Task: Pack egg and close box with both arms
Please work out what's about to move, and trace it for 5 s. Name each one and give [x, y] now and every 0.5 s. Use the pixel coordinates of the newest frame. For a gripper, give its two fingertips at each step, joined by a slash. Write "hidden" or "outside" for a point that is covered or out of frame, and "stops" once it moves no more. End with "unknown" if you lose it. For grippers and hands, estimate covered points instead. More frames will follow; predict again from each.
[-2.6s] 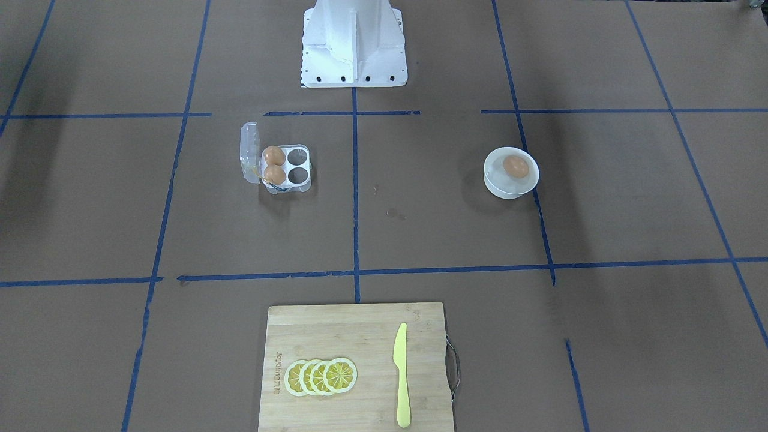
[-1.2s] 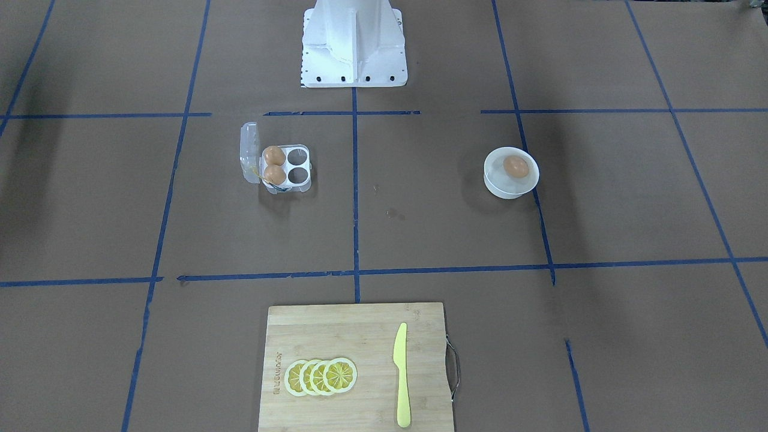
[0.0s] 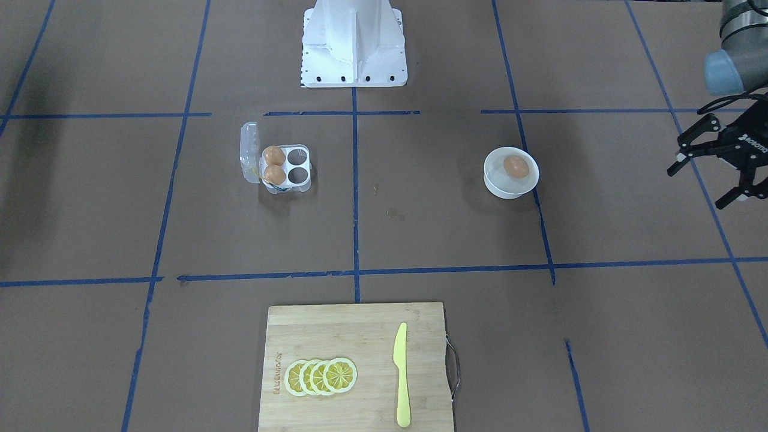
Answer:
robot's left gripper: [679, 208]/[635, 180] [593, 190]/[553, 170] [555, 177]/[521, 171] [524, 172]/[501, 173] [525, 169]/[502, 172] [527, 170]/[503, 173] [525, 171]/[501, 174] [526, 172]/[501, 175] [527, 174]/[501, 176] [521, 179]/[495, 181] [518, 180]/[492, 181]

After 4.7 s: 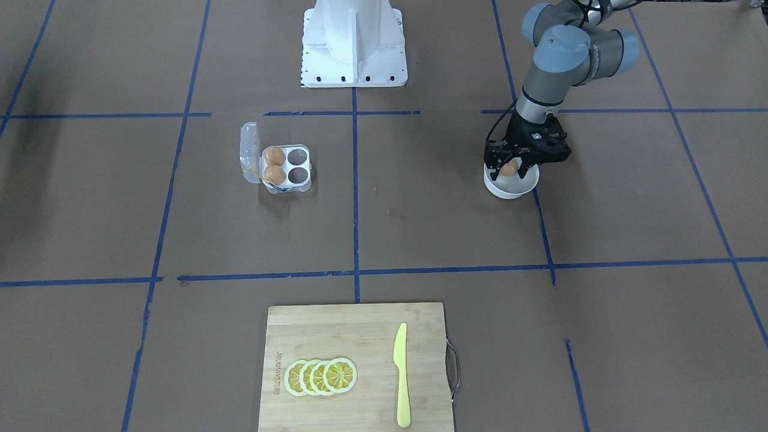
brown egg: [509, 167] [507, 166] [506, 165] [504, 164] [503, 162] [500, 161] [496, 158] [449, 149] [371, 136] [335, 135] [304, 135]
robot's left gripper: [519, 180]/[493, 182] [518, 179]/[491, 180] [514, 176]/[486, 176] [512, 175]/[485, 174] [512, 175]/[487, 175] [520, 178]/[494, 178] [507, 173]/[480, 169] [444, 173]/[421, 161] [352, 138]/[332, 119] [311, 139]/[291, 118] [303, 153]/[282, 133]

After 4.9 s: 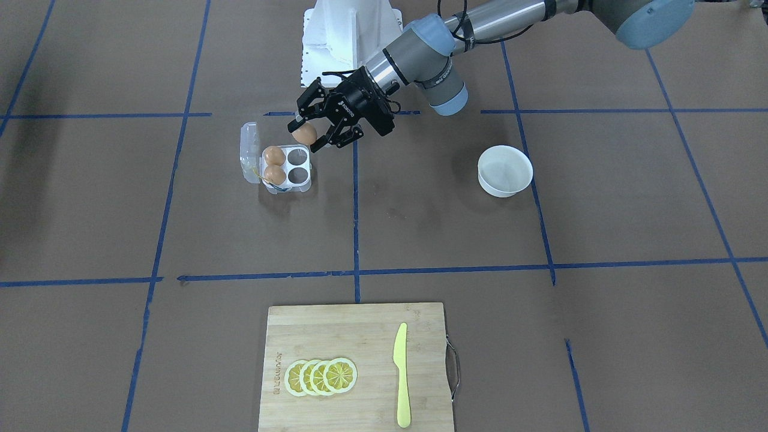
brown egg: [305, 134] [301, 137] [298, 140] [294, 143] [294, 144] [293, 145] [291, 144] [290, 143] [290, 143] [293, 147] [295, 152]
robot's left gripper: [305, 151]/[284, 131] [296, 163]/[275, 145] [292, 162]/[271, 145] stops

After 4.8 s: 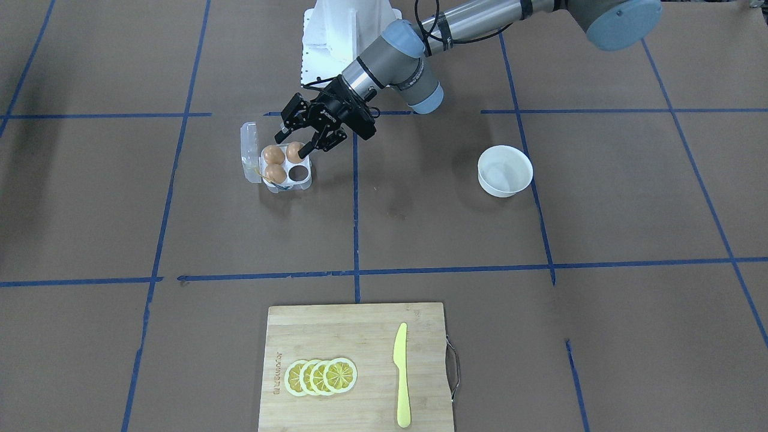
robot's left gripper: [290, 159]/[268, 144] [290, 157]/[266, 140] [300, 154]/[265, 130] [362, 158]/[321, 139] [497, 185]/[448, 170] [691, 207]/[633, 188] outside outside outside stops
robot's right gripper: outside outside outside outside outside outside outside outside [137, 163]/[87, 174] [251, 145]/[207, 154] [303, 126]/[259, 137]

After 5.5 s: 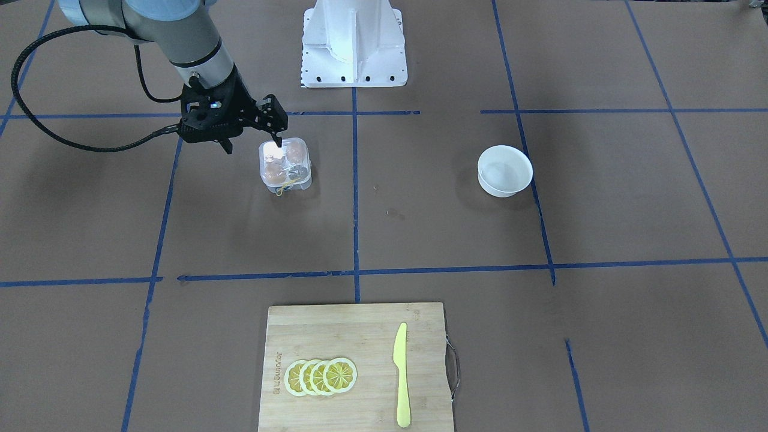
robot's right gripper: [277, 145]/[228, 152] [202, 167]/[146, 176] [42, 190]/outside outside outside outside outside stops

